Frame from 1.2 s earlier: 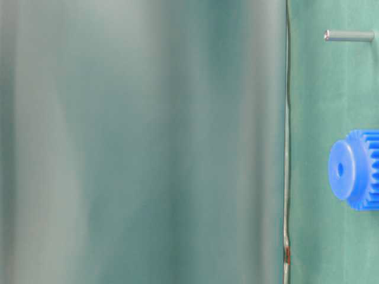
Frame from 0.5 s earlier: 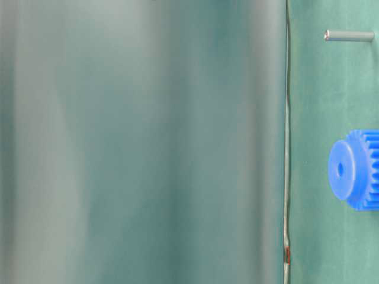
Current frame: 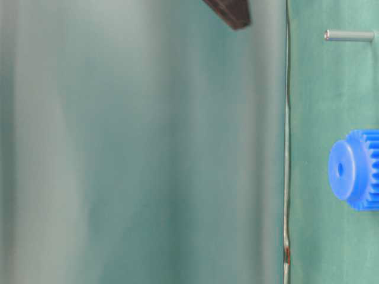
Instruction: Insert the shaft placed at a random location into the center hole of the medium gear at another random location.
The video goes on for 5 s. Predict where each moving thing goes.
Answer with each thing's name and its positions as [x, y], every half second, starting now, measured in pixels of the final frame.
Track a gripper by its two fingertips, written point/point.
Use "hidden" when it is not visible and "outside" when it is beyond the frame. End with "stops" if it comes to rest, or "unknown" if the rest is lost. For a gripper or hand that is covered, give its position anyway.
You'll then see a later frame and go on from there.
silver metal shaft: [349, 36] [349, 36] [349, 36] [349, 35] [317, 41] [284, 45] [276, 68] [284, 124] [292, 168] [301, 170] [310, 173]
black robot gripper: [244, 25]/[236, 28] [310, 41]/[296, 40] [332, 46]/[320, 45] [330, 47]/[325, 46] [297, 53]/[292, 51] [265, 57]/[260, 55] [257, 80]/[253, 78] [264, 136]/[261, 133] [272, 181]/[269, 177] [281, 184]/[278, 180] [290, 187]/[287, 183]

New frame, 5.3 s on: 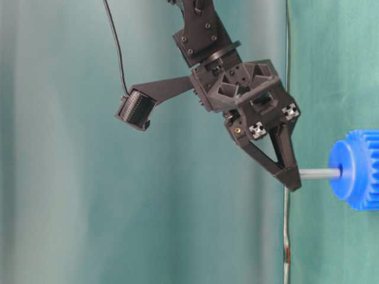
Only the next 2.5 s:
silver metal shaft: [316, 174] [309, 172] [303, 171] [327, 169] [350, 170] [355, 170]
black robot gripper: [296, 189]/[292, 185] [289, 187]/[286, 183] [283, 185]/[280, 180] [308, 183]/[304, 179] [331, 186]/[327, 182] [336, 186]/[331, 182]

